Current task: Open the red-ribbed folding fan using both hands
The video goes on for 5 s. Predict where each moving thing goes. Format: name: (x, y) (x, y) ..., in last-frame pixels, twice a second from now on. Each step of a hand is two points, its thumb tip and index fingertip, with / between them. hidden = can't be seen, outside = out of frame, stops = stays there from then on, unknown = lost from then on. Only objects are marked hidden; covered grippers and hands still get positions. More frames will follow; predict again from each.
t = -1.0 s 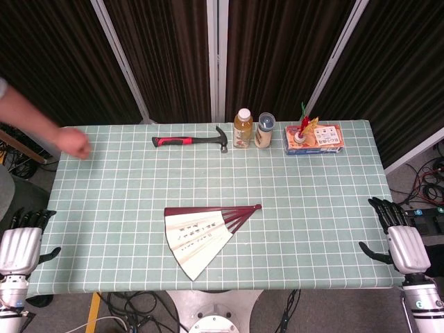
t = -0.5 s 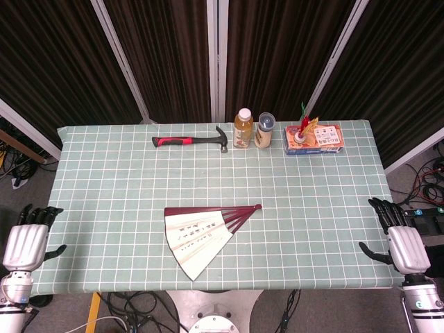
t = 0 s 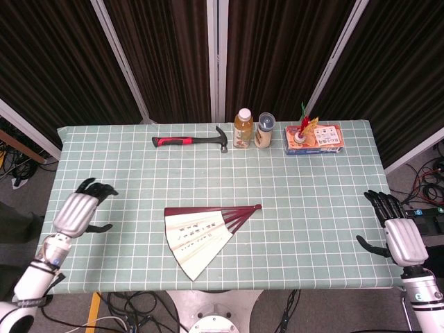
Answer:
red-ribbed folding fan: (201, 234) (201, 234) (201, 234) (201, 234) (201, 234) (199, 237) (196, 228) (182, 200) (180, 186) (191, 188) (203, 193)
left robot hand: (112, 225)/(118, 194) (171, 215)/(183, 189) (203, 215)/(216, 195) (208, 215)/(219, 197) (212, 219)/(222, 203) (213, 217)/(219, 207) (206, 208)/(207, 199) (191, 187)/(187, 180) (183, 175)/(176, 171) (192, 179)/(185, 174) (205, 183)/(199, 177)
right robot hand: (357, 237)/(364, 193) (362, 236)/(371, 192) (368, 237)/(378, 193) (370, 238)/(381, 194) (373, 239)/(385, 195) (374, 238)/(386, 194) (367, 236)/(378, 193) (328, 229)/(329, 192) (272, 210)/(264, 185) (235, 204)/(227, 182) (219, 203)/(225, 179)

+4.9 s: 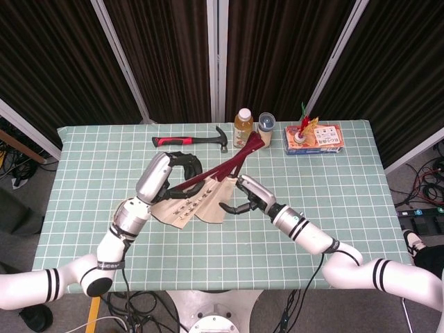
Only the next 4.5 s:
red-ribbed folding fan: (202, 192) (209, 194) (207, 187) (207, 178) (209, 177) (210, 180) (212, 180) (221, 194) (226, 200) (227, 205)
left robot hand: (204, 182)/(198, 177) (210, 185)/(204, 179) (201, 183)/(194, 178) (181, 182)/(173, 176) (165, 188)/(167, 177) (160, 196)/(165, 183) (159, 198)/(164, 182) (166, 209)/(174, 190) (168, 227)/(188, 195) (166, 223)/(180, 181)
right robot hand: (220, 203)/(225, 180) (215, 200)/(223, 178) (217, 187)/(225, 168) (234, 181)/(236, 163) (255, 185)/(249, 168) (270, 194)/(262, 177) (279, 198)/(270, 180) (284, 213)/(269, 182) (287, 227)/(274, 186) (296, 232)/(284, 190)

